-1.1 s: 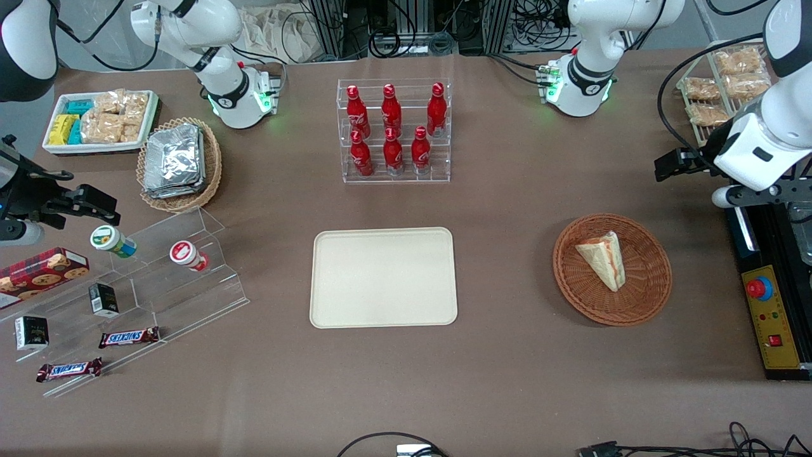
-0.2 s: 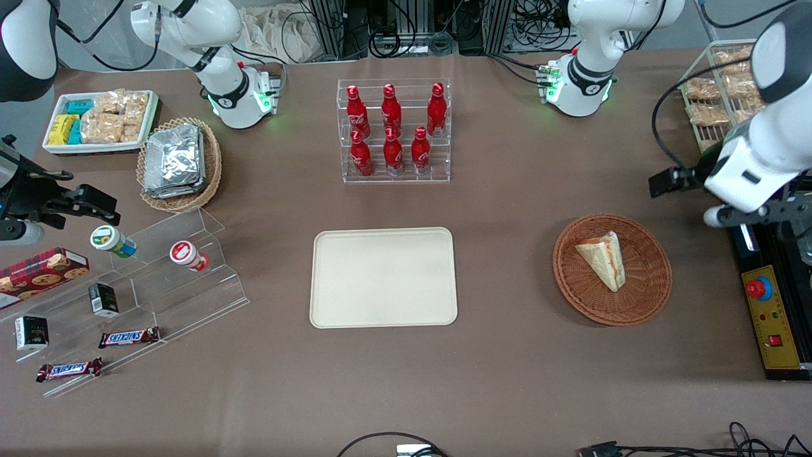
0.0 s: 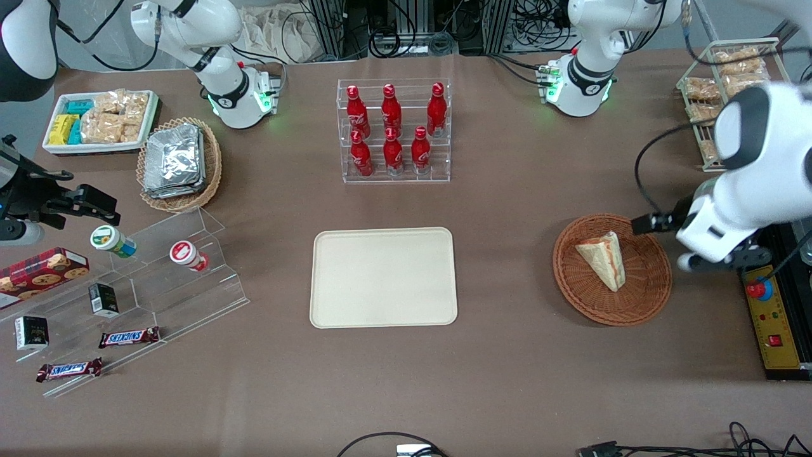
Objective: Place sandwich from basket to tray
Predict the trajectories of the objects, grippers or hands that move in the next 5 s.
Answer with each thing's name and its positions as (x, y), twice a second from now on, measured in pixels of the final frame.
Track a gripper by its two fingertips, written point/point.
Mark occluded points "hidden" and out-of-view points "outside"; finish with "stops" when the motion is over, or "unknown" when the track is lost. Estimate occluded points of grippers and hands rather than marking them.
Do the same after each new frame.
triangular sandwich: (604, 259) (604, 259) (604, 260) (605, 262) (606, 263) (555, 260) (510, 256) hidden hidden (440, 286) (440, 286)
gripper: (636, 229)/(681, 223) (610, 258)/(647, 250) (597, 259)/(628, 248) (586, 261)/(615, 249) (599, 262)/(612, 257) (555, 261)/(563, 261) (465, 262)/(473, 263) (437, 274)/(444, 275) (428, 277)/(454, 278) (480, 271)/(520, 269) (634, 213)/(687, 213)

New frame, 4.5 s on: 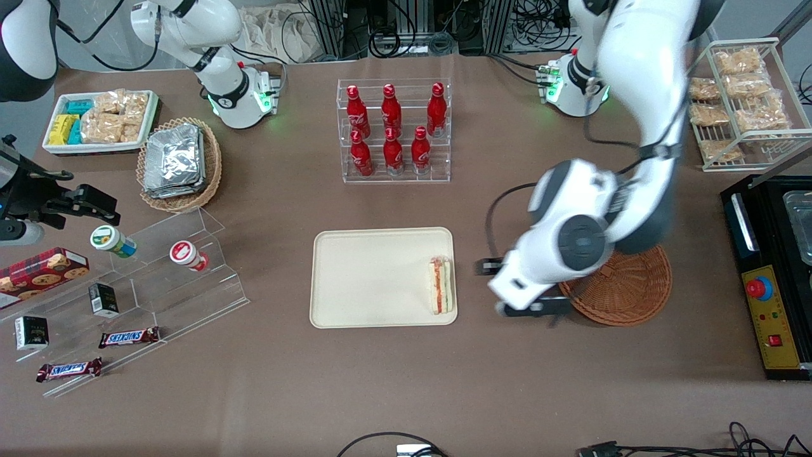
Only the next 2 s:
gripper: (487, 270)/(527, 268) (640, 210)/(694, 209) (670, 185)/(723, 184) (667, 178)/(719, 177) (673, 178)/(726, 173)

